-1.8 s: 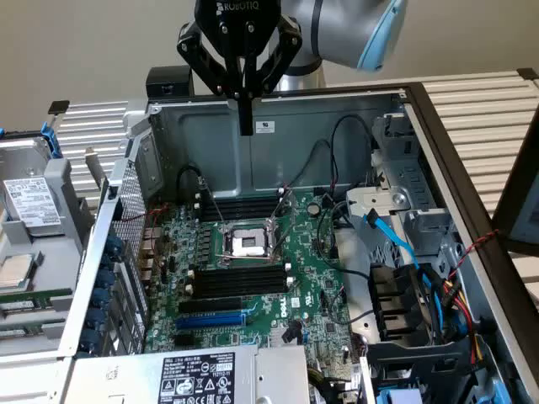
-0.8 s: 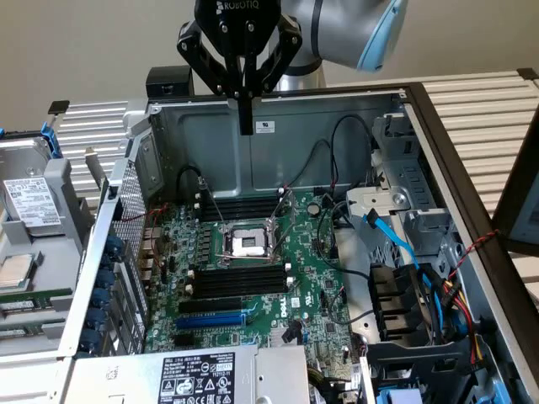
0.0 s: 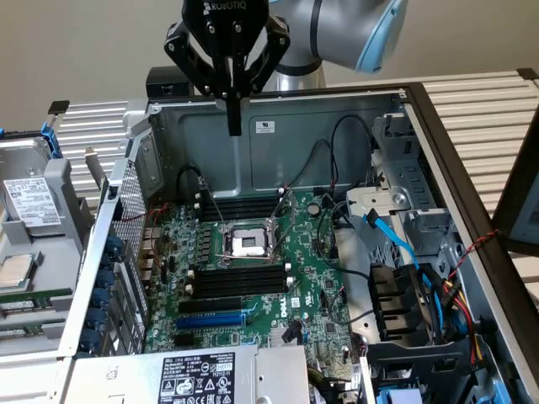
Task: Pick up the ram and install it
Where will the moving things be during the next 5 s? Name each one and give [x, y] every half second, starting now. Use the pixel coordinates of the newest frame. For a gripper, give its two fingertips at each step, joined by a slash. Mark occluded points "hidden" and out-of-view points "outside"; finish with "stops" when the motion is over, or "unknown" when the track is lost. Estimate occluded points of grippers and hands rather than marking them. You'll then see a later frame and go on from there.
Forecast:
black Robotiq gripper: [232, 136]/[238, 136] [212, 137]/[219, 137] [193, 139]/[199, 139] [173, 140]/[180, 140] [153, 142]/[160, 141] [132, 144]/[139, 143] [112, 145]/[119, 144] [91, 147]/[98, 146] [70, 148]/[77, 148] [50, 150]/[57, 149] [30, 152]/[36, 151]

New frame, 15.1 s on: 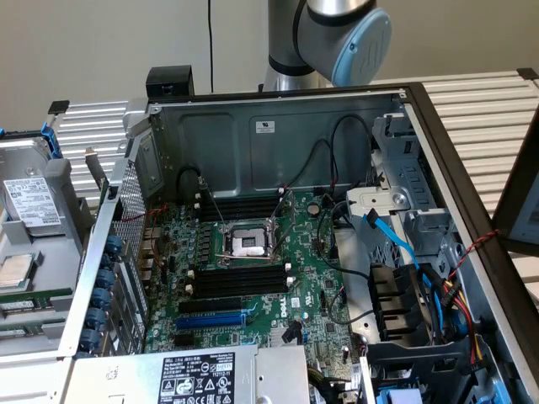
black Robotiq gripper: outside outside outside outside [0, 242]/[3, 226] [0, 253]/[3, 236] [0, 266]/[3, 248] [0, 279]/[3, 261] [2, 289]/[6, 271] [7, 296]/[14, 277] [12, 302]/[21, 283]

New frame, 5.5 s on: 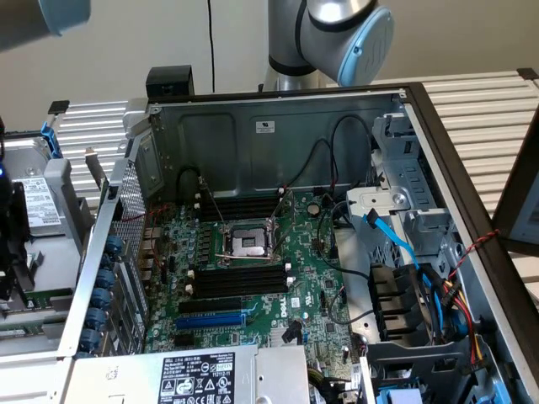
black Robotiq gripper: [18, 308]/[29, 290] [22, 314]/[32, 296] [25, 320]/[36, 302] [27, 324]/[37, 306] [28, 328]/[38, 309] [29, 331]/[39, 312] [29, 332]/[39, 314] stops

